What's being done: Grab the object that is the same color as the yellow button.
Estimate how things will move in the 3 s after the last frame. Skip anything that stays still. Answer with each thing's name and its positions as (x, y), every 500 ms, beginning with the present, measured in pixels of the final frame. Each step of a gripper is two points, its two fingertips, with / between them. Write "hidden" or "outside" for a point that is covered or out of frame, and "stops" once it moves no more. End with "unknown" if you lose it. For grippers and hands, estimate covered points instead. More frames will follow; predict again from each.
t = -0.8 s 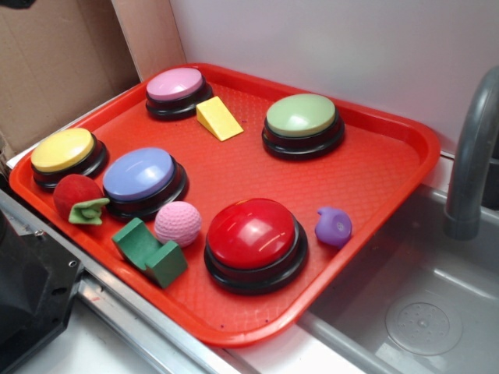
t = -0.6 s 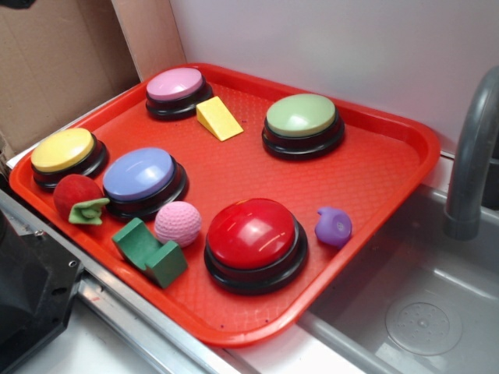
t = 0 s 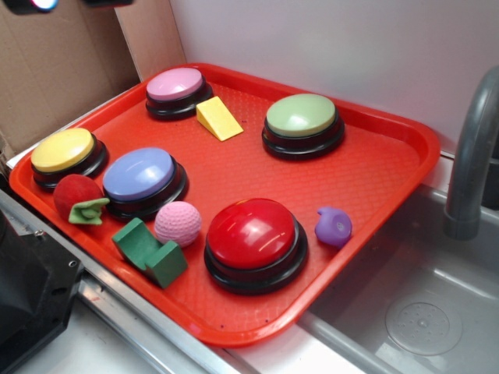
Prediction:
yellow wedge block: (219, 118) (219, 118) (219, 118) (219, 118) (218, 119) (215, 112) (199, 79)
robot's right gripper: (56, 16)/(118, 9) (159, 74)/(221, 51) (200, 116)/(242, 87) (195, 126)/(233, 101) (189, 125)/(224, 106) (196, 124)/(225, 108) (184, 73)/(223, 62)

